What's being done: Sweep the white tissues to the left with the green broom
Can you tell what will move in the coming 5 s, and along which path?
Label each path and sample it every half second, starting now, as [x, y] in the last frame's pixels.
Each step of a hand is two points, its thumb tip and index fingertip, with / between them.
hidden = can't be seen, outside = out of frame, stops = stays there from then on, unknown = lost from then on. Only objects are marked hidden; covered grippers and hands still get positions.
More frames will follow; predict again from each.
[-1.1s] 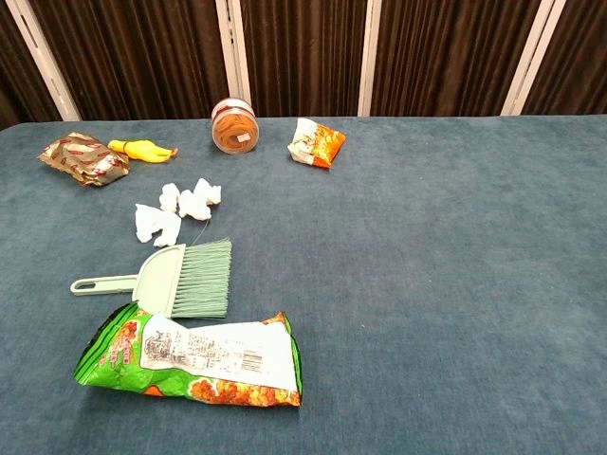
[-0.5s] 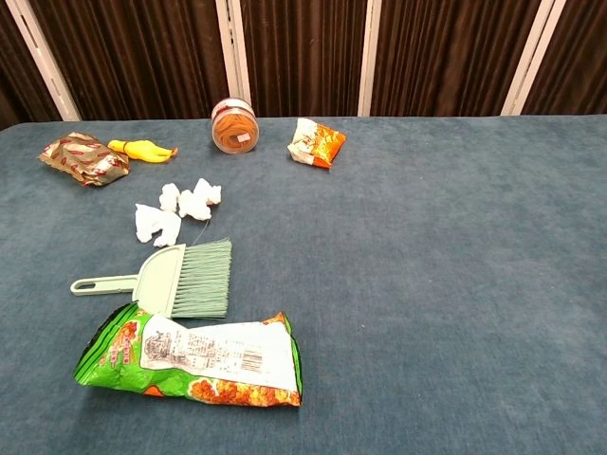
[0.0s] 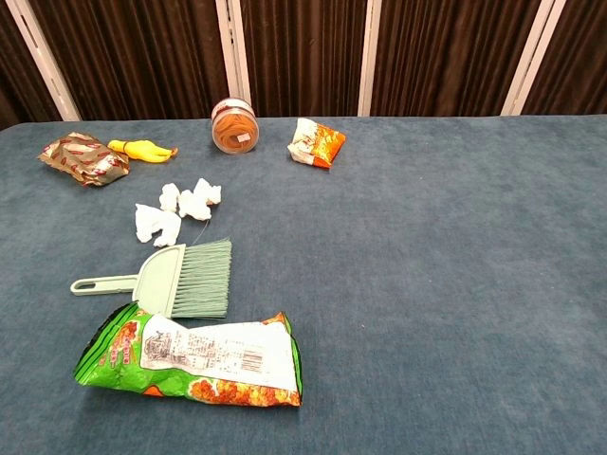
green hand broom: [169, 282] [169, 282] [169, 282] [169, 282] [168, 282] [165, 253] [160, 201] [201, 166] [223, 165] [216, 195] [152, 192]
robot hand with orange fingertips: outside [57, 281]/[72, 251] [82, 292]/[97, 264] [100, 297]/[112, 271] [111, 299]/[119, 276] [107, 263]/[113, 241] [96, 191]/[103, 170] [138, 150]/[145, 130] [173, 149]/[176, 132] [165, 182]/[168, 168] [99, 179]/[103, 163]

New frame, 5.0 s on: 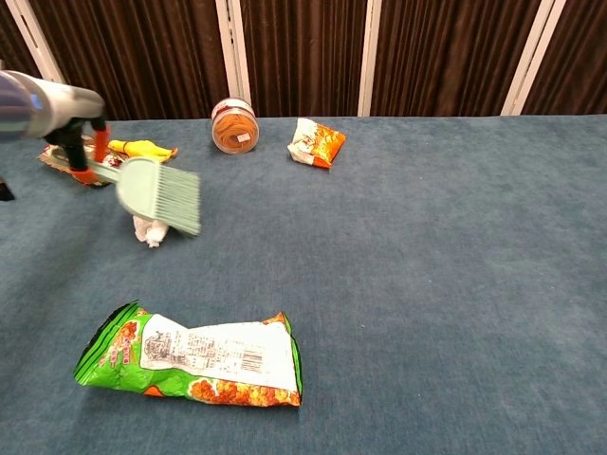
green hand broom: [148, 191] [94, 167] [180, 158] [136, 206] [22, 188] [49, 130] [97, 179] [22, 199] [19, 168] [82, 161] [180, 235]
large crumpled white tissue: [150, 227] [94, 224] [77, 231] [77, 231] [36, 235] [36, 232] stops
small crumpled white tissue: hidden hidden [110, 206] [108, 207] [87, 200] [80, 202] [74, 203] [49, 205] stops
crumpled white tissue: hidden [123, 217] [115, 217] [111, 218] [70, 215] [38, 208] [28, 210] [14, 220] [7, 221] stops
robot hand with orange fingertips: [95, 178]/[99, 162] [31, 151]/[36, 135] [123, 147]/[126, 131] [79, 191]/[84, 175] outside outside [52, 170]/[56, 152] outside outside outside [118, 232]/[123, 212]

